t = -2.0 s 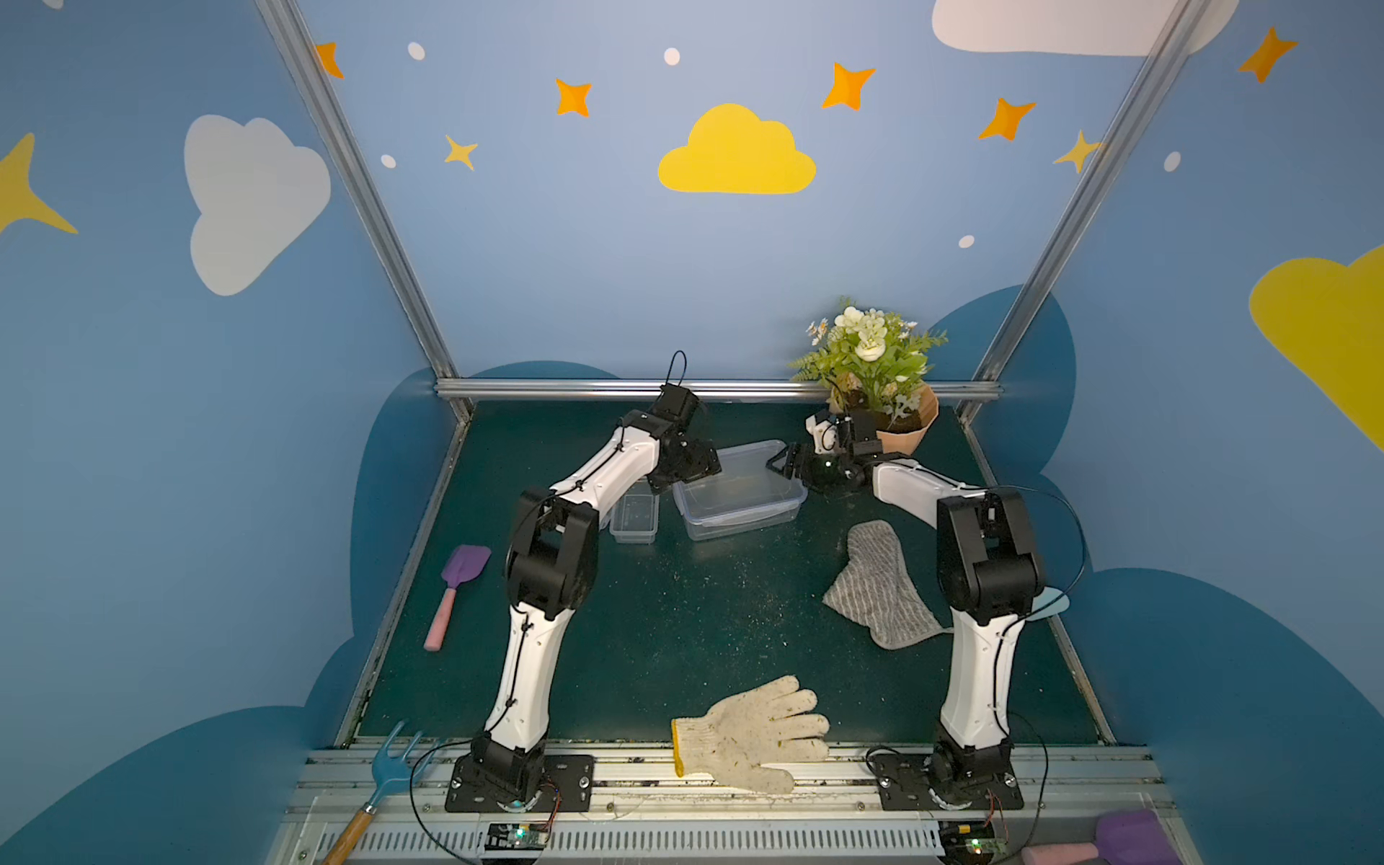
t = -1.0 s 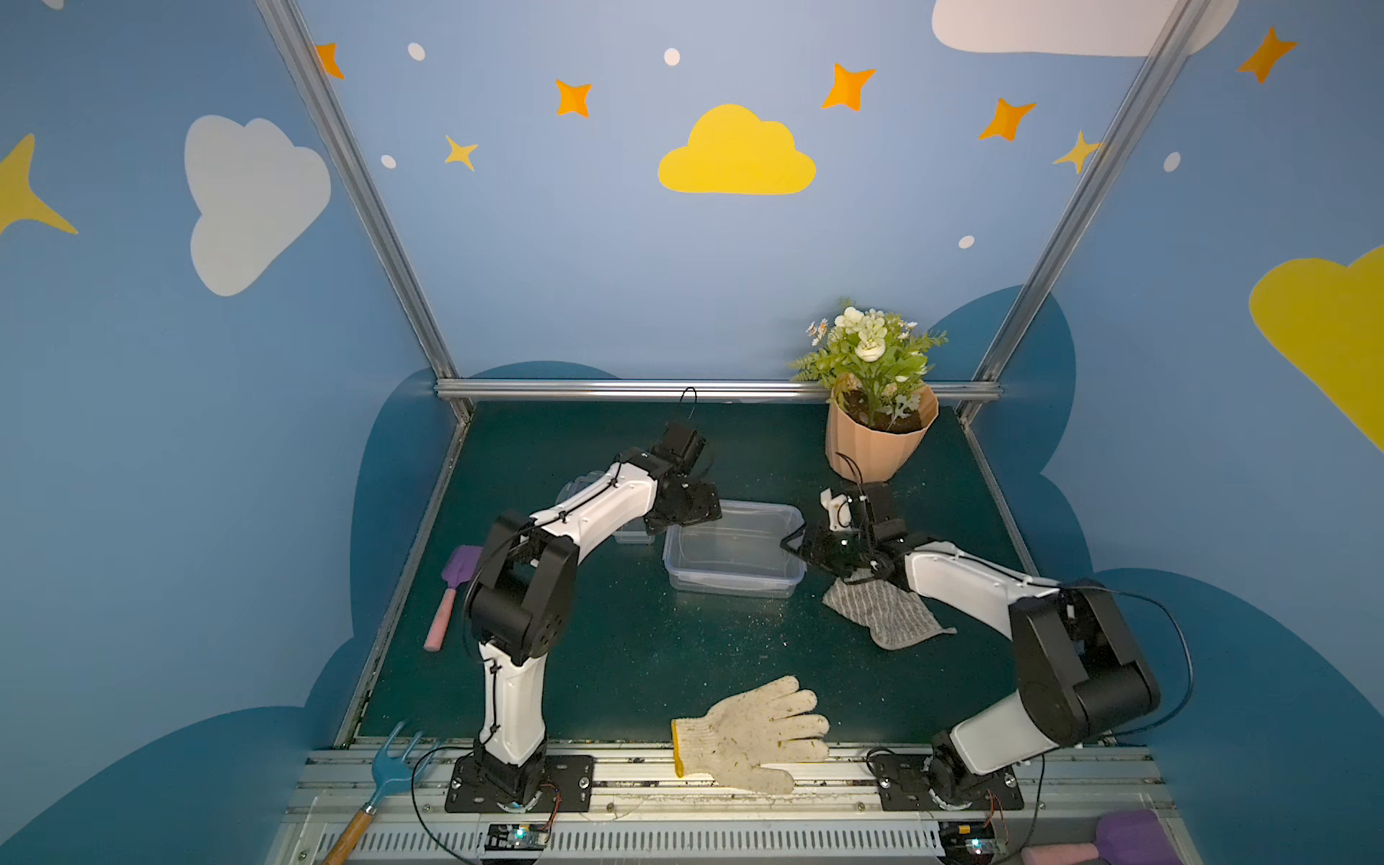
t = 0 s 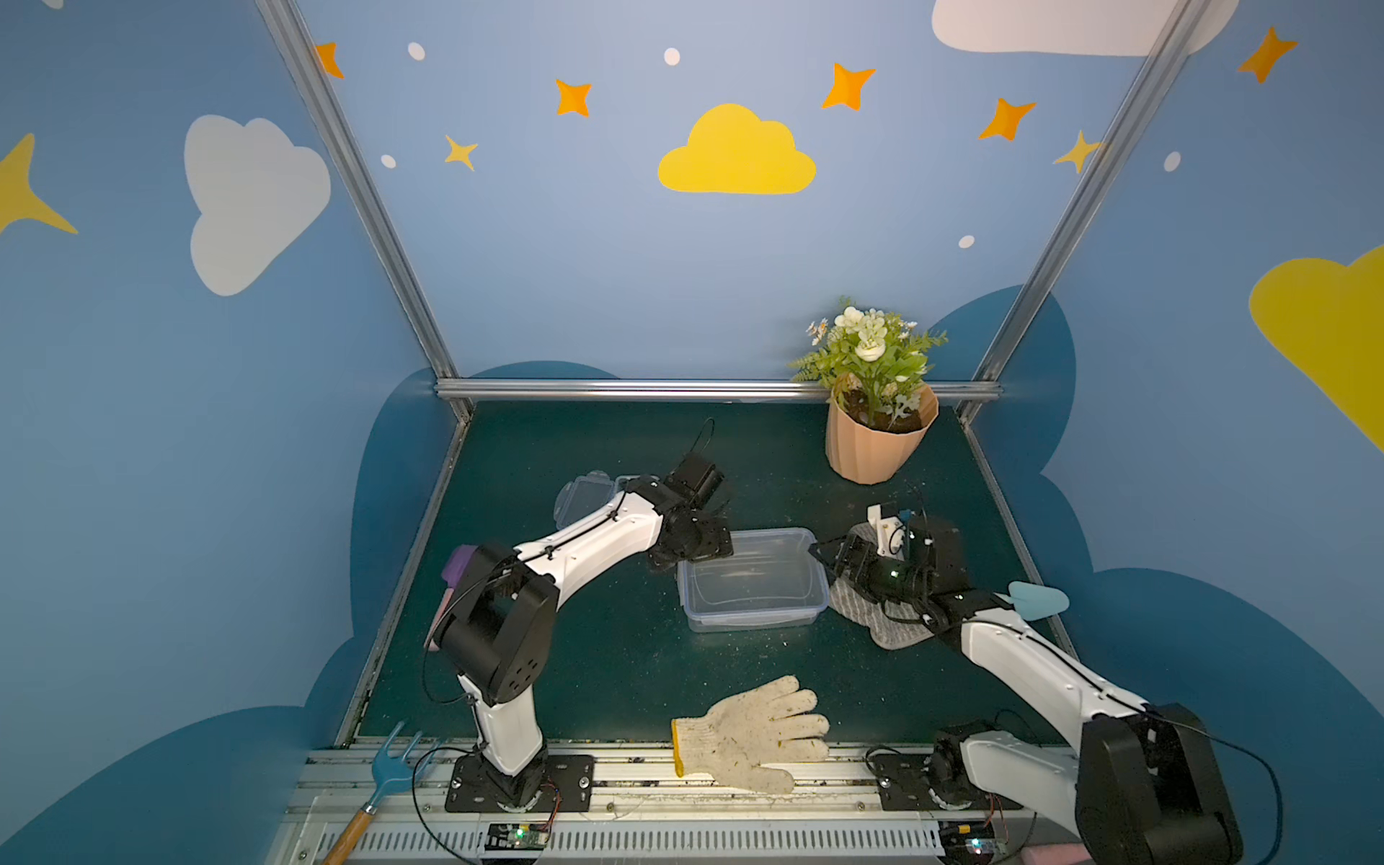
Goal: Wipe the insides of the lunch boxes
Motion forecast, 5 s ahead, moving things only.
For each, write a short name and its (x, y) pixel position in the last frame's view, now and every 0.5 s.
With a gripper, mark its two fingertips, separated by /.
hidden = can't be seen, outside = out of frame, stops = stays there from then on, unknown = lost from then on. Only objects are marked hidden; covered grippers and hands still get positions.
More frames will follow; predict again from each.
robot's right gripper: (812, 548)/(835, 567) (820, 559)/(829, 570) (819, 561)/(822, 567) (795, 563)/(801, 573) (804, 563)/(808, 573) (802, 558)/(803, 568) (796, 556)/(799, 566) (796, 555)/(798, 563) (796, 557)/(800, 564) stops

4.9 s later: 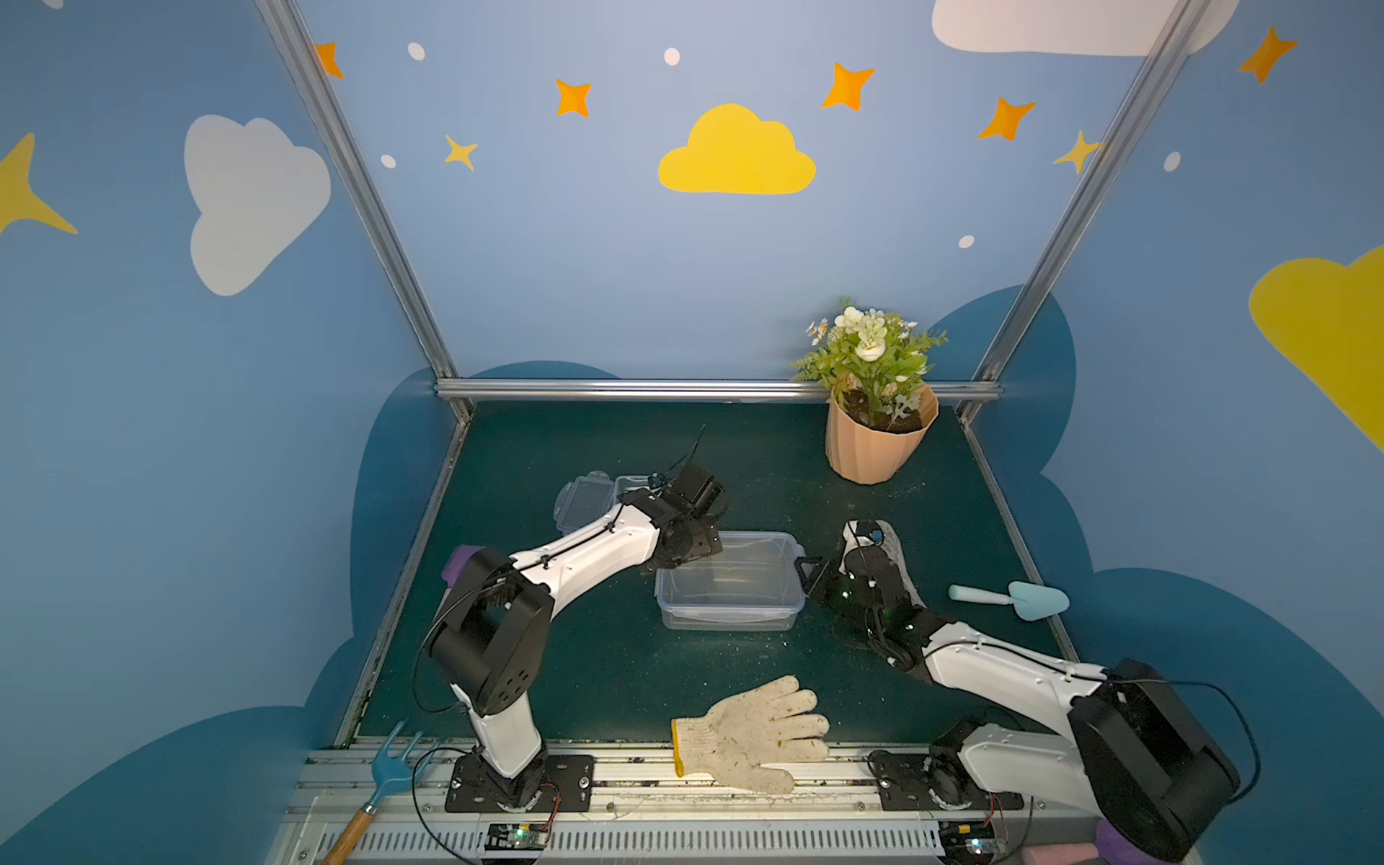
robot's left gripper: (658, 559)/(706, 546) (657, 558)/(706, 544) (658, 556)/(706, 542) (658, 572)/(712, 560) (631, 568)/(678, 546) (631, 592)/(648, 559) (649, 604)/(666, 568) (660, 600)/(673, 571) stops
robot's right gripper: (796, 563)/(807, 569) (807, 571)/(808, 572) (786, 582)/(810, 591) (798, 582)/(805, 585) (799, 583)/(801, 584) stops

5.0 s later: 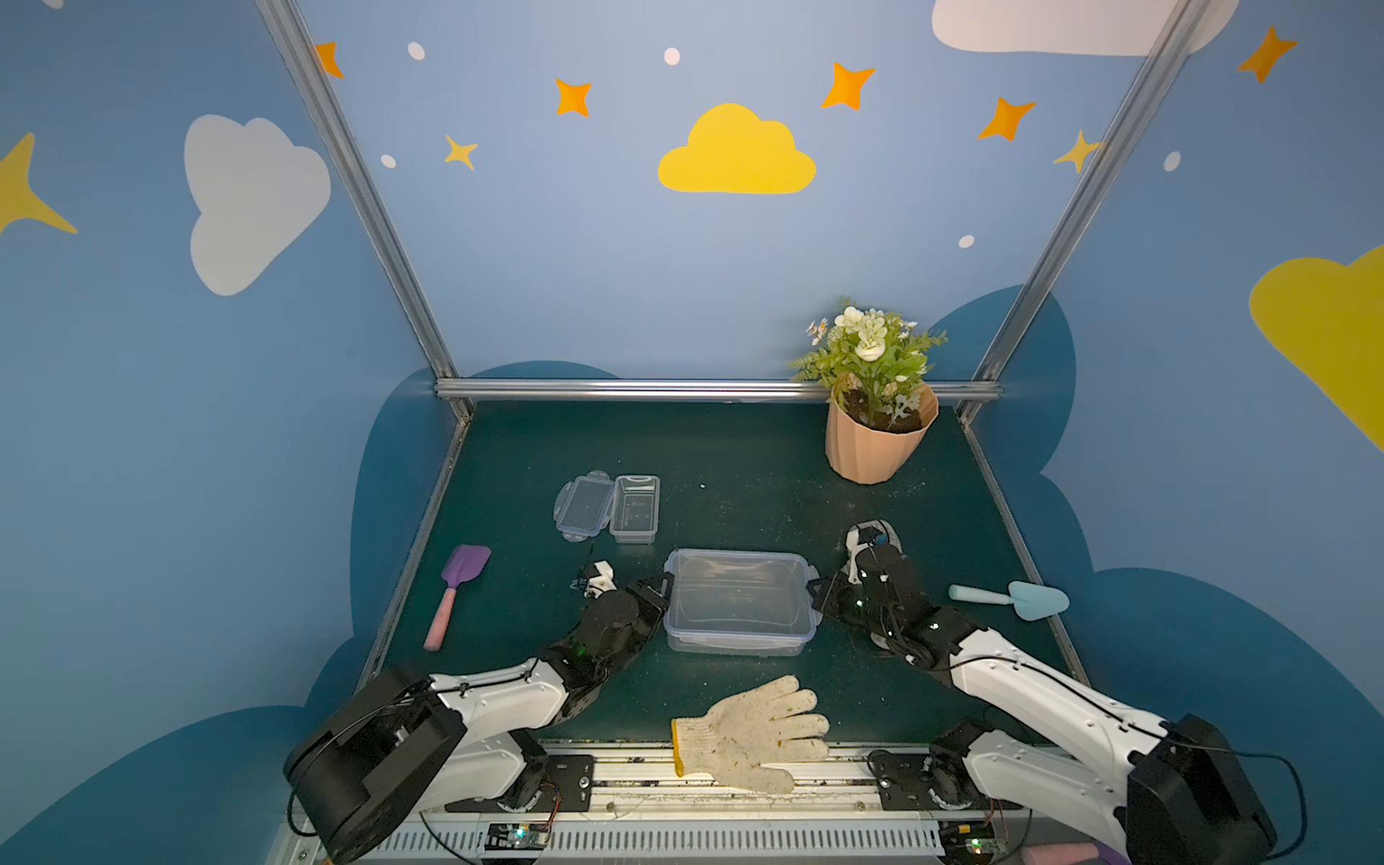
robot's left gripper: (665, 591)/(671, 579) (662, 594)/(669, 583) (661, 593)/(670, 581) (660, 590)/(671, 579) (659, 591)/(671, 581) (645, 607)/(661, 588) (632, 638)/(646, 610) (654, 620)/(662, 598) (654, 613)/(659, 598) (649, 605)/(654, 591) (652, 602)/(656, 591)

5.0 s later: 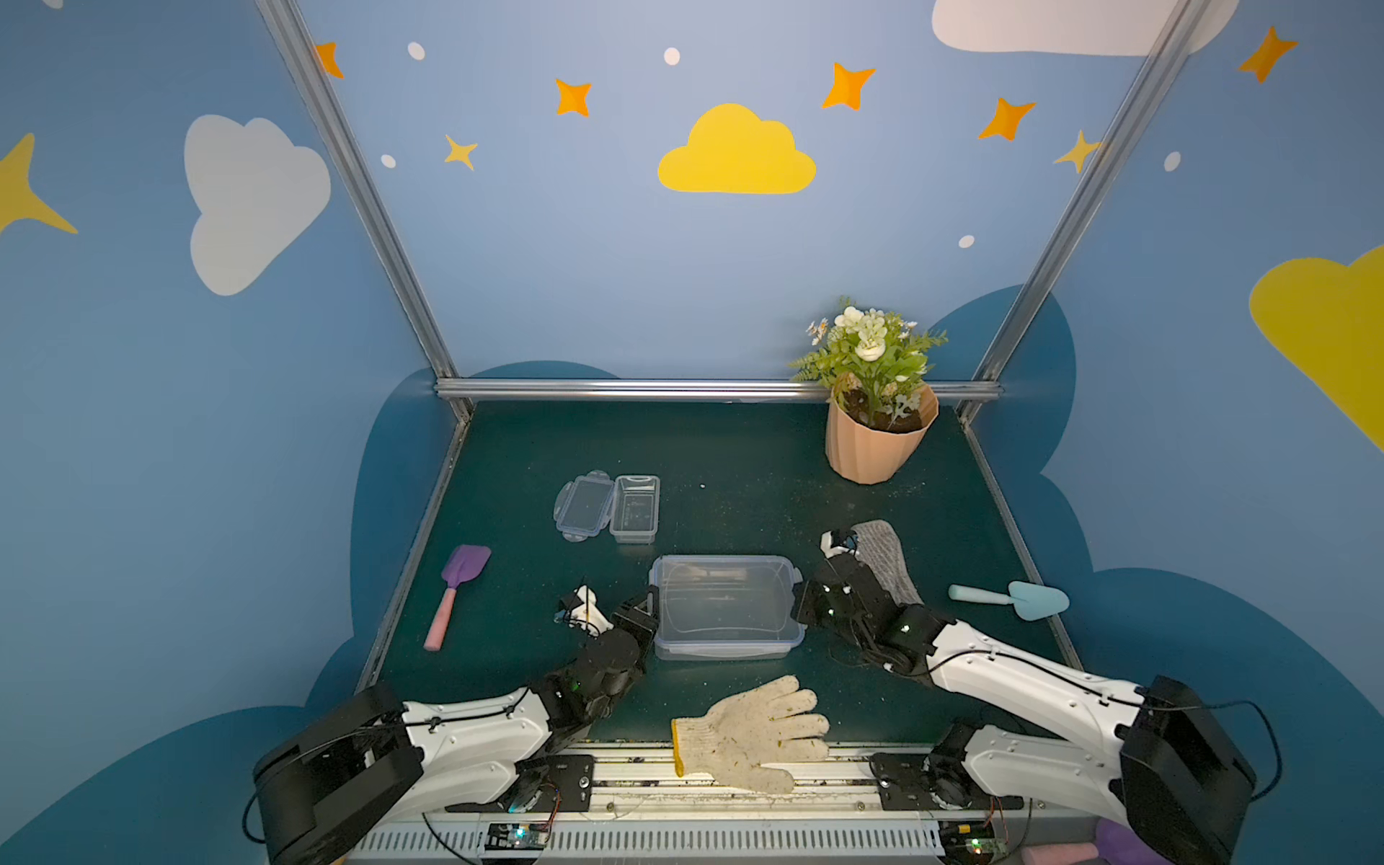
large clear lidded lunch box: (727, 605) (728, 604) (729, 600) (729, 599) (725, 608) (723, 597) (721, 581) (720, 571) (720, 571) (734, 571) (742, 573)
robot's left gripper: (652, 602)/(656, 591) (652, 598)/(656, 585) (652, 593)/(655, 583) (650, 582)/(651, 580) (644, 603)/(649, 595) (632, 615)/(662, 582) (621, 549)/(668, 523) (675, 475)/(725, 471) (679, 532)/(726, 533) (690, 577)/(736, 568) (699, 591)/(744, 573)
robot's right gripper: (795, 589)/(798, 590) (796, 589)/(799, 590) (796, 589)/(798, 589) (800, 588)/(803, 589) (795, 588)/(798, 588) (800, 566)/(802, 566) (764, 494)/(788, 489) (771, 521)/(802, 517) (730, 594)/(760, 601) (756, 547)/(783, 561) (762, 532)/(785, 549)

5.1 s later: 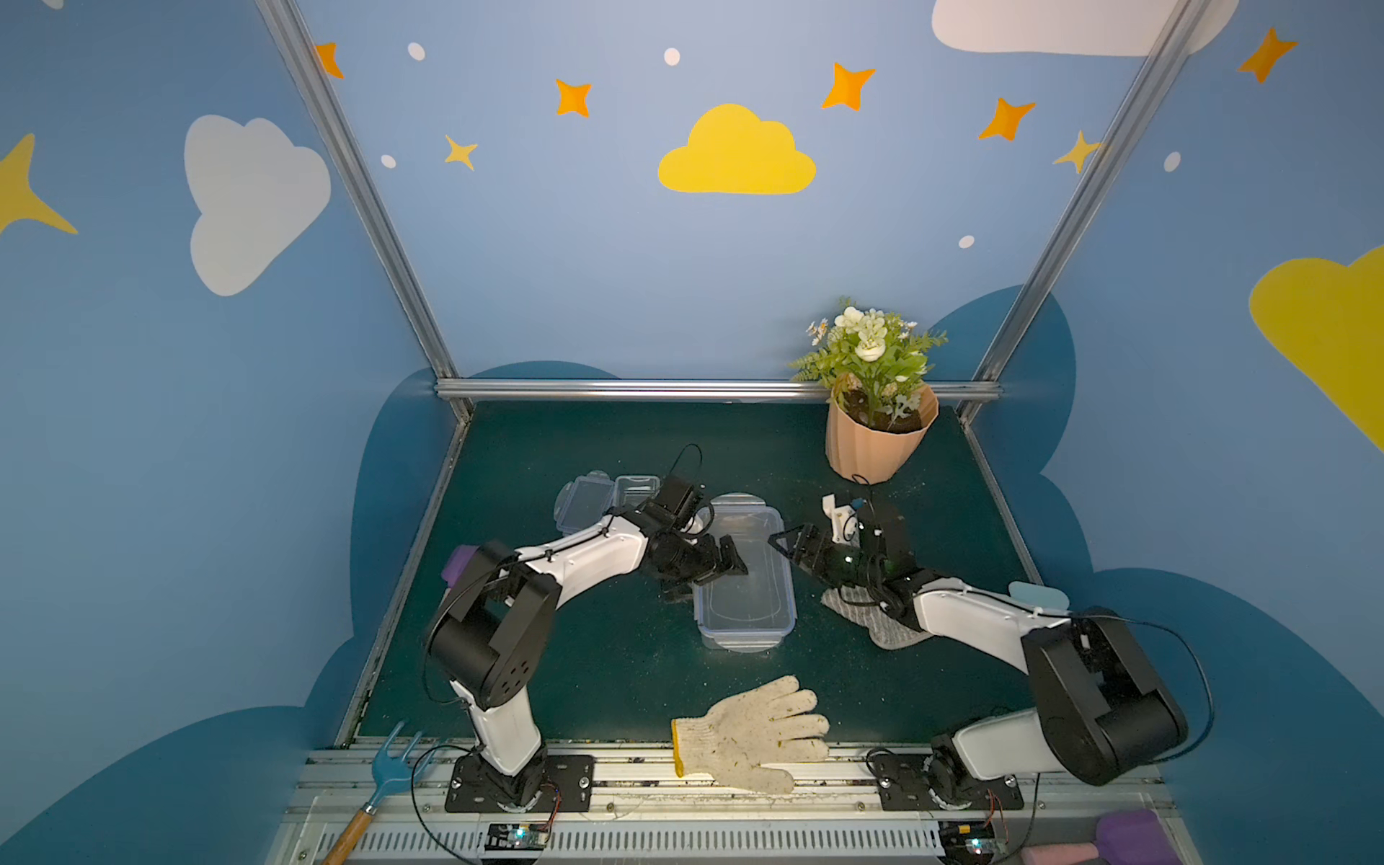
robot's left gripper: (699, 593)/(744, 572) (707, 596)/(749, 570) (705, 596)/(747, 569) (700, 596)/(743, 568) (695, 596)/(738, 567) (694, 594)/(736, 565) (694, 591)/(735, 562) (690, 586)/(732, 558) (688, 581)/(729, 553) stops
robot's right gripper: (771, 539)/(793, 556) (798, 557)/(810, 571) (801, 556)/(812, 571) (781, 554)/(787, 566) (772, 545)/(776, 556) (772, 548)/(776, 556) (772, 550)/(776, 557) (769, 550)/(775, 556) stops

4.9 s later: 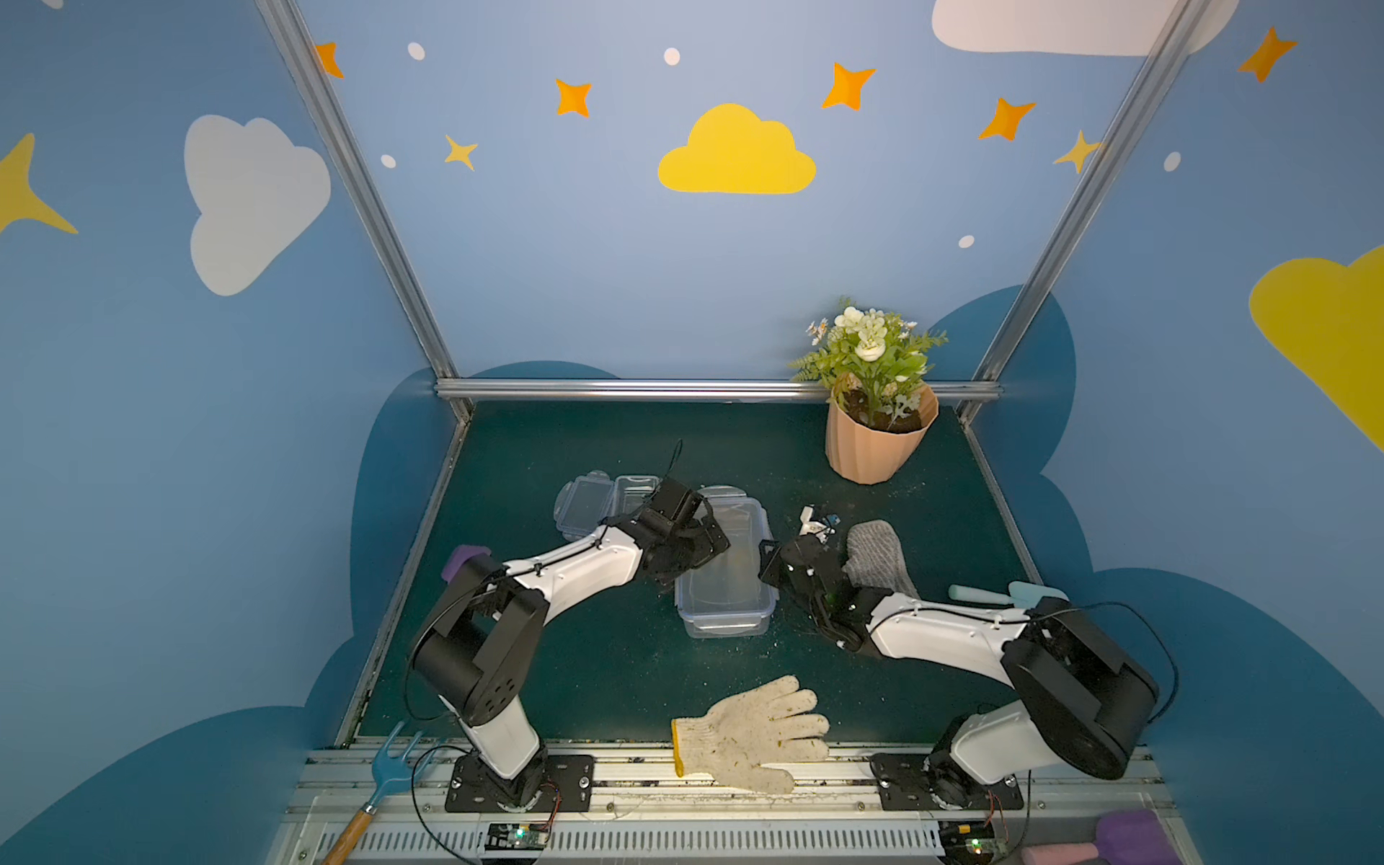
robot's left gripper: (683, 574)/(725, 546) (682, 568)/(723, 540) (678, 569)/(720, 542) (691, 575)/(733, 549) (690, 581)/(733, 556) (677, 590)/(712, 559) (689, 574)/(705, 543) (690, 567)/(698, 546) (686, 564)/(691, 548) stops
robot's right gripper: (761, 548)/(773, 553) (759, 546)/(772, 550) (752, 558)/(763, 560) (756, 570)/(784, 578) (776, 550)/(794, 563) (780, 564)/(781, 565) (780, 568)/(782, 569) (779, 567)/(780, 568) (774, 559)/(775, 560) stops

